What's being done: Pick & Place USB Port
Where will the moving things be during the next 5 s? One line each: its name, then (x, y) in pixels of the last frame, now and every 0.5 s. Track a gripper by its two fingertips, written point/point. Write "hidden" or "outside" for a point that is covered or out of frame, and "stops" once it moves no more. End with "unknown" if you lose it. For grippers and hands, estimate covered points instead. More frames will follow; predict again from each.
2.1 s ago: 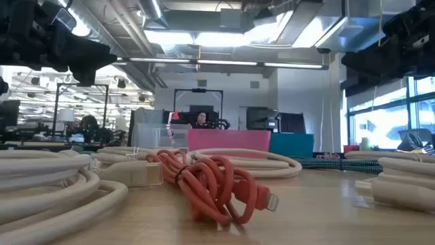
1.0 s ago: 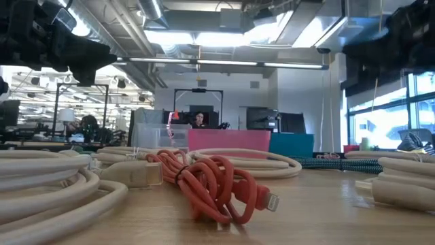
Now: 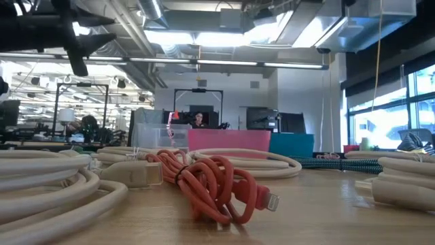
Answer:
white coiled cable: (390, 158) (390, 158) (390, 158) (390, 158) (390, 158) (353, 116) (271, 64) (231, 107) (223, 129) hidden hidden
robot's left gripper: (117, 34)/(115, 22) (114, 36)/(113, 23) (114, 41)/(114, 29) (115, 44)/(115, 32) (114, 46)/(115, 34) stops
robot's right gripper: outside (369, 58)/(370, 58) (355, 99)/(362, 103) (371, 134)/(381, 139) (378, 162)/(387, 166) (336, 92)/(337, 93) (249, 50)/(249, 51) (216, 104)/(216, 105) (214, 130)/(214, 130) (216, 138)/(218, 140) (215, 96)/(219, 101)

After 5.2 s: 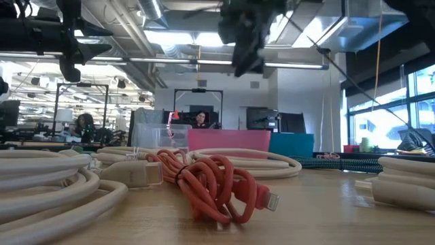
white coiled cable: (243, 163) (243, 163) (243, 163) (241, 158) (206, 43) (215, 72) (227, 106) (235, 131) hidden hidden hidden
red bundled cable: (212, 186) (212, 186) (212, 186) (226, 194) (232, 195) stops
robot's right gripper: (235, 66)/(238, 76) (238, 85)/(240, 91) (249, 146)/(252, 148) (249, 162)/(249, 163) (218, 49)/(219, 49) (233, 53)/(234, 54) (234, 111)/(234, 111) (241, 141)/(241, 141) (233, 129)/(238, 130) (253, 54)/(256, 63) (355, 54)/(359, 61)

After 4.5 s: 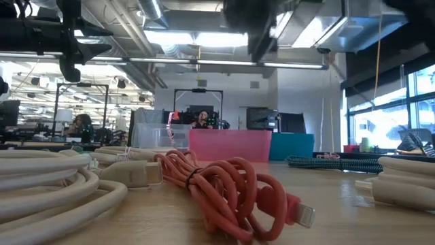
white coiled cable: (405, 184) (405, 184) (405, 184) (404, 183) (373, 163) (297, 115) (221, 67) hidden hidden hidden hidden
robot's right gripper: (253, 54)/(256, 63) (355, 54)/(359, 61) outside outside outside (252, 36)/(254, 37) (234, 74)/(235, 74) (240, 126)/(241, 127) (243, 142)/(244, 143) (238, 102)/(247, 106) (267, 55)/(276, 58)

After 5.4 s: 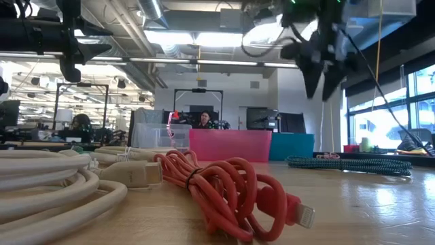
small pink cable: (328, 157) (328, 157) (329, 157) (319, 127) (295, 90) (282, 103) hidden hidden hidden hidden hidden
robot's right gripper: (309, 99)/(323, 102) (319, 145)/(335, 147) (320, 162)/(335, 165) (339, 146)/(341, 146) (292, 73)/(293, 74) (286, 121)/(287, 122) (284, 137)/(286, 137) (282, 137)/(283, 137) (275, 143)/(277, 143) (265, 139)/(273, 141) (277, 108)/(288, 108)

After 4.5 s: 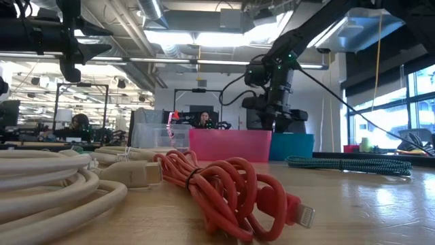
teal braided cable: (349, 165) (349, 165) (349, 165) (349, 165) (348, 165) (347, 165) (336, 165) (316, 127) (286, 66) (250, 5) hidden
robot's left gripper: (113, 47)/(114, 35) (113, 47)/(114, 35) (113, 47)/(114, 35) (113, 47)/(114, 35) (113, 46)/(114, 34) (117, 38)/(115, 25) (117, 38)/(115, 25) (117, 32)/(114, 18) (113, 4)/outside outside outside
robot's right gripper: (265, 139)/(273, 141) (277, 108)/(288, 108) (329, 54)/(340, 57) (357, 95)/(366, 98) (358, 156)/(365, 158) (339, 158)/(341, 159) (323, 172)/(325, 173) (311, 136)/(311, 136) (295, 69)/(295, 69) outside outside

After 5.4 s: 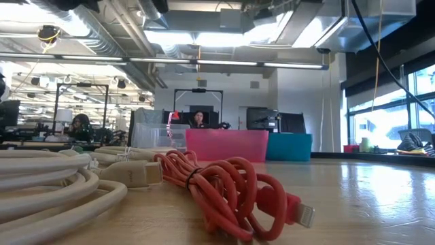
teal braided cable: hidden hidden hidden (179, 29) (186, 53) (183, 83) (168, 114) (164, 126) (161, 139) (158, 147) (158, 148)
robot's left gripper: outside outside outside (184, 4)/(184, 3) (202, 33)/(203, 32) (193, 79)/(195, 78) (176, 112)/(177, 112) (167, 134)/(168, 134) (167, 146)/(169, 146) (161, 144)/(176, 142) (174, 92)/(187, 88)
robot's right gripper: outside outside outside/(234, 3) (282, 25)/(291, 22) (298, 26)/(308, 23) (320, 34)/(330, 30) (316, 47)/(325, 44) (315, 47)/(323, 44) stops

